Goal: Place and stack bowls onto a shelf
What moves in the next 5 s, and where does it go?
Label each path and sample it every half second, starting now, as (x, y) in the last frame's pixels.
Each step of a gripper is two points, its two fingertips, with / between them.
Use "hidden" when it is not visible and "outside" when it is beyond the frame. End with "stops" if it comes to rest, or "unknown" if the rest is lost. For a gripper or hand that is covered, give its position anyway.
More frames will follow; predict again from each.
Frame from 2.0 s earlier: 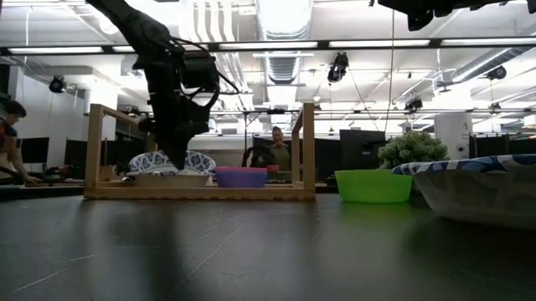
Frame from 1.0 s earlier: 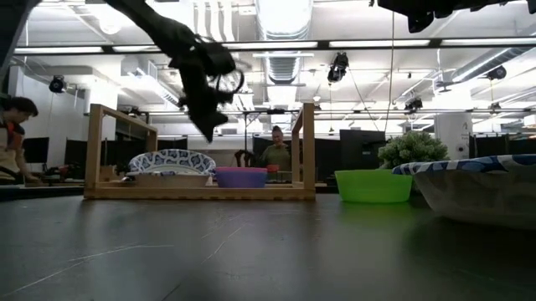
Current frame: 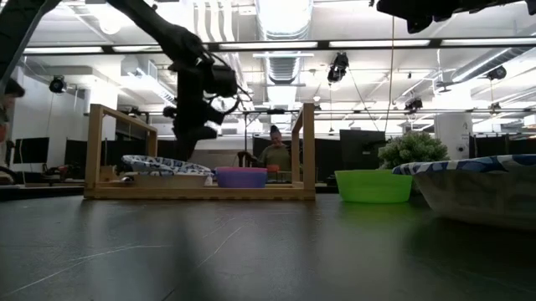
blue patterned paper bowl: (167, 168) (176, 174) stops
green plastic bowl: (374, 186) (374, 186) (374, 186) (374, 186) (374, 186) (374, 186) (373, 186) (373, 186) (372, 186) (359, 154) (337, 113)
left gripper: (181, 167)/(184, 166) (206, 173)/(209, 171) (211, 147)/(214, 146) (213, 52)/(217, 46) (208, 36)/(211, 30) (209, 65)/(212, 59) (207, 83)/(211, 78) (209, 85)/(213, 80) (211, 86)/(215, 81) (196, 73)/(200, 68) (181, 58)/(184, 53)
right gripper: (376, 10)/(379, 4) (374, 13)/(377, 7) (374, 13)/(377, 7) (366, 4)/(369, 1) (375, 59)/(373, 54) (388, 106)/(383, 102) (382, 136)/(377, 132) (372, 166)/(368, 161) (363, 196)/(359, 191) (355, 152)/(351, 146) (339, 94)/(337, 89)

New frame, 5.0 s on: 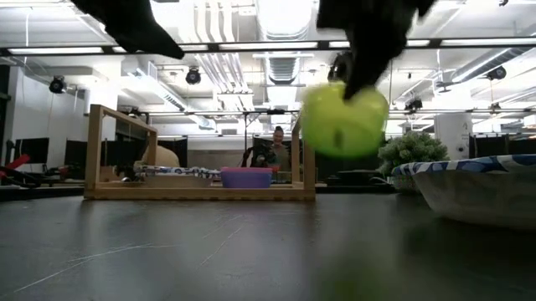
green plastic bowl: (344, 120) (255, 55) (245, 106) (246, 133) (246, 152) (247, 163) (247, 163) (248, 168) (249, 174) stops
left gripper: (181, 59)/(184, 54) (176, 47)/(180, 41) (175, 40)/(178, 34) (176, 43)/(180, 38) (178, 45)/(181, 40) (191, 55)/(195, 49) (222, 107)/(225, 104) (238, 141)/(241, 137) (236, 131)/(240, 126) (185, 125)/(189, 121) (150, 108)/(154, 105)
right gripper: (347, 100)/(344, 94) (254, 46)/(251, 40) (236, 108)/(234, 104) (235, 132)/(234, 127) (240, 117)/(238, 111) (256, 76)/(254, 71) (304, 26)/(304, 23) (321, 5)/(325, 1) (319, 22)/(319, 15) (327, 37)/(325, 31) (351, 48)/(344, 36)

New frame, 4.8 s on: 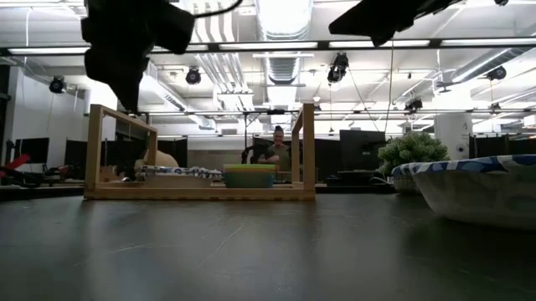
blue patterned paper bowl: (501, 191) (501, 191) (501, 191) (494, 191) (450, 187) (376, 168) (301, 149) (278, 144) (268, 135) (230, 96) (201, 90)
left gripper: (133, 115)/(137, 112) (175, 98)/(179, 95) (208, 86)/(213, 82) (211, 89)/(216, 85) (219, 86)/(226, 81) (228, 91)/(238, 82) (237, 96)/(250, 82) (244, 105)/(251, 97) (238, 103)/(243, 97) (208, 72)/(213, 67) (185, 70)/(189, 65)
right gripper: (330, 33)/(328, 28) (383, 69)/(366, 48) (431, 114)/(403, 86) (452, 180)/(423, 174) (411, 175)/(403, 170) (358, 150)/(353, 144) (305, 124)/(302, 118) (291, 114)/(288, 109) (287, 85)/(282, 76) (306, 49)/(305, 32) (317, 45)/(317, 25)

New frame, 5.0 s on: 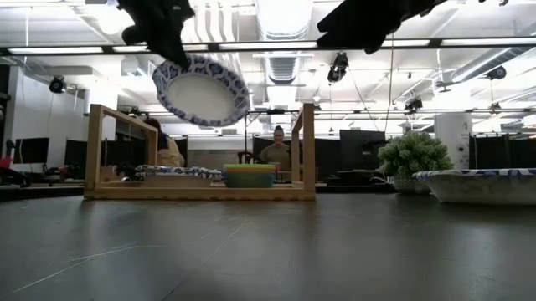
blue patterned paper bowl: (201, 90) (194, 115) (188, 136) (190, 137) (187, 139) (176, 164) (173, 171) stops
left gripper: (185, 70)/(189, 65) (182, 93)/(186, 88) (179, 111)/(184, 107) (181, 113)/(185, 109) (176, 116)/(179, 112) (173, 117)/(165, 109) (181, 106)/(171, 101) (195, 67)/(199, 61) (201, 59)/(208, 51) (200, 61)/(207, 50) (140, 84)/(145, 80)
right gripper: (317, 45)/(317, 25) (317, 45)/(317, 25) (317, 44)/(317, 24) (317, 44)/(317, 24) (317, 44)/(317, 24) (317, 45)/(316, 24) (317, 46)/(314, 22) (338, 65)/(333, 28) (384, 99)/(374, 61) (389, 73)/(385, 35) (406, 101)/(401, 89)

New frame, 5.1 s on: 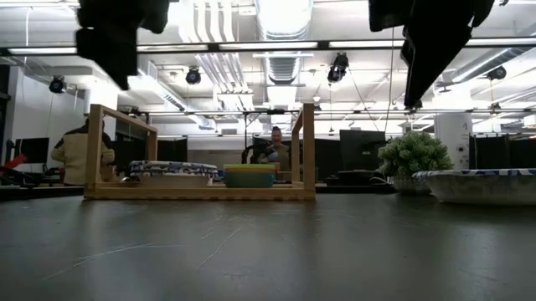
orange plastic bowl: hidden hidden hidden hidden hidden (23, 135) (214, 27) (244, 116) (245, 134) (247, 152) (249, 156)
left gripper: (125, 90)/(130, 88) outside outside outside outside outside (199, 23)/(204, 15) (235, 119)/(240, 113) (242, 133)/(244, 129) (243, 149)/(246, 145) (243, 145)/(246, 142)
right gripper: (410, 110)/(405, 105) (368, 81)/(363, 78) (364, 75)/(360, 71) (362, 70)/(357, 66) (367, 68)/(362, 63) (376, 63)/(371, 59) (370, 44)/(366, 38) (363, 28)/(376, 2) stops

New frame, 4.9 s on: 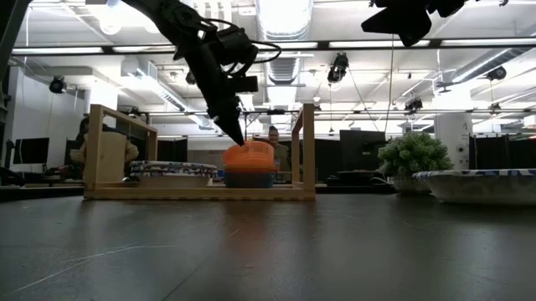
blue patterned paper bowl: (489, 186) (489, 186) (489, 186) (489, 186) (489, 186) (489, 186) (489, 186) (486, 186) (461, 161) (367, 90) (335, 70)
orange plastic bowl: (249, 156) (249, 157) (249, 157) (249, 168) stops
left gripper: (241, 146)/(245, 143) (250, 142)/(253, 139) (255, 142)/(258, 139) (258, 150)/(261, 147) (259, 114)/(263, 109) (245, 84)/(250, 76) (226, 69)/(232, 59) (228, 73)/(233, 63) (236, 55)/(240, 43) (255, 15)/(251, 8) (272, 7)/(265, 5)
right gripper: (362, 28)/(374, 2) (361, 28)/(374, 2) (361, 28)/(374, 2) (362, 29)/(374, 3) (360, 37)/(366, 10) (388, 81)/(382, 61) (427, 142)/(412, 134) (435, 186)/(430, 178) (426, 144)/(423, 137) (368, 29)/(369, 25) (350, 4)/(354, 0)

